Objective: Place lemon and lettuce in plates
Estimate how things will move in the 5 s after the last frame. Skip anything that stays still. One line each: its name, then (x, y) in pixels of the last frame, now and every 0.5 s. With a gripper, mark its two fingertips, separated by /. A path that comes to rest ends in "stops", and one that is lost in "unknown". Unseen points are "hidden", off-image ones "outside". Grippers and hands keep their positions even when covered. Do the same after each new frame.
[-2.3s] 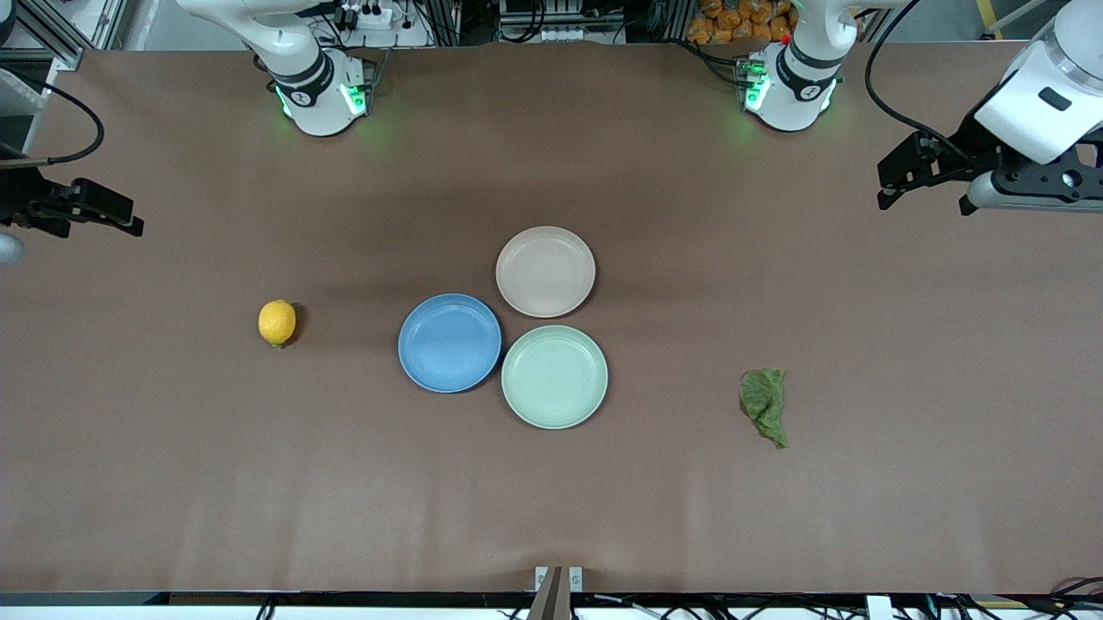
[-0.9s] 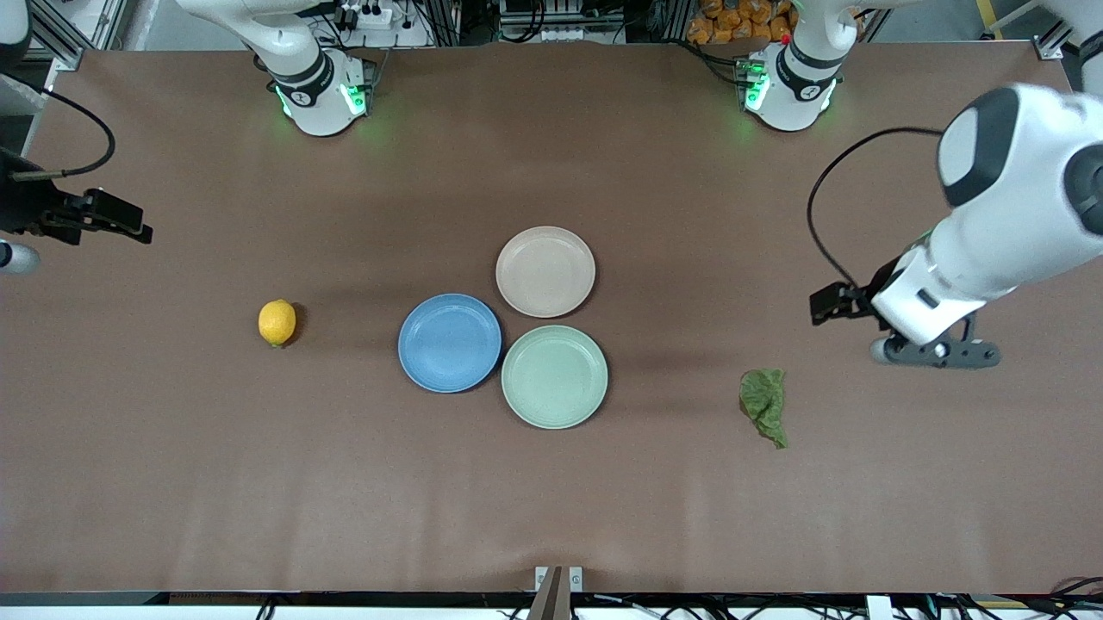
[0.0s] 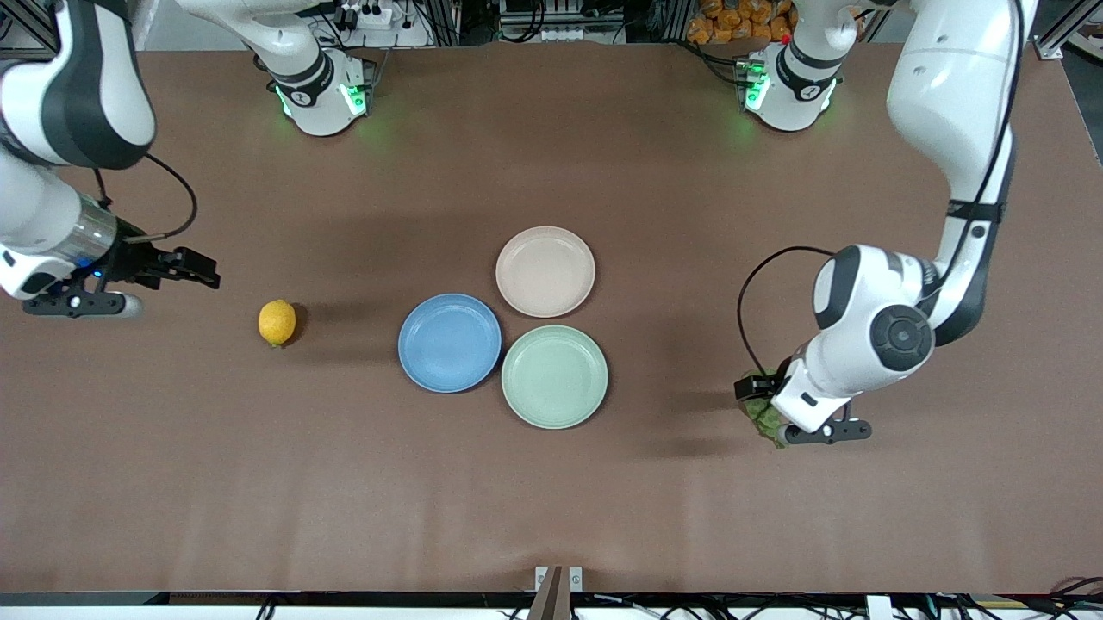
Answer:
yellow lemon: (278, 322) (278, 322) (278, 322) (278, 322) (277, 323) (275, 324) (274, 324) (281, 329) (331, 339) (386, 341) (430, 342)
green lettuce leaf: (765, 405) (765, 405) (765, 405) (765, 405) (767, 408) (750, 405) (712, 381) hidden (560, 279) (561, 271) (561, 264)
robot's left gripper: (744, 397)/(793, 394) (740, 409)/(787, 406) (740, 412)/(785, 409) (749, 413)/(781, 411) (765, 416)/(767, 415) (740, 420)/(742, 420) (708, 394)/(710, 394) (630, 339)/(632, 339) (561, 283)/(563, 283) (547, 264)/(552, 263) (535, 270)/(573, 265)
robot's right gripper: (161, 284)/(216, 283) (201, 295)/(250, 294) (221, 299)/(268, 299) (235, 310)/(279, 311) (245, 318)/(288, 321) (256, 323)/(298, 327) (272, 325)/(298, 327) (275, 329)/(302, 331) (326, 340)/(354, 339) (398, 337)/(425, 338) (423, 341)/(449, 346)

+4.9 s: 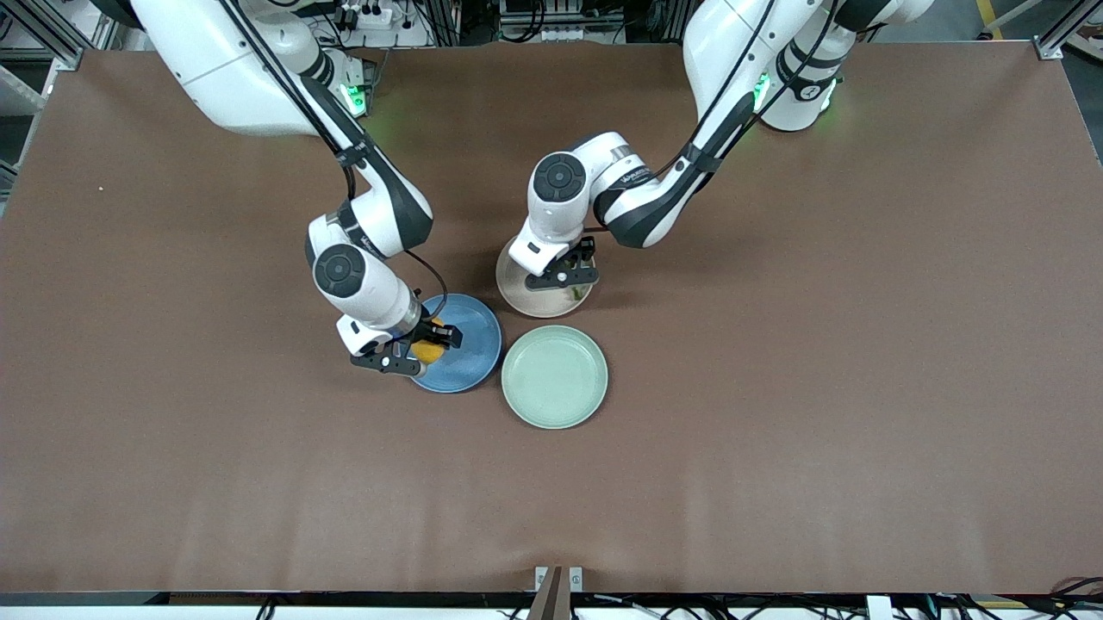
robot's left gripper: (537, 267)/(568, 264) (555, 303)/(601, 295) (632, 348)/(680, 341) (692, 371)/(742, 365) (756, 361)/(808, 362) (779, 321)/(828, 320) (806, 304)/(859, 300) (840, 314)/(900, 309) (878, 269)/(945, 265) (902, 237)/(973, 233) (905, 231)/(977, 228)
robot's right gripper: (423, 341)/(449, 345) (433, 337)/(459, 341) (427, 337)/(463, 342) (423, 342)/(466, 350) (402, 341)/(448, 349) (318, 343)/(369, 349) (239, 331)/(293, 336) (171, 300)/(225, 307) (132, 285)/(191, 293) (83, 264)/(148, 272) (60, 248)/(128, 256)

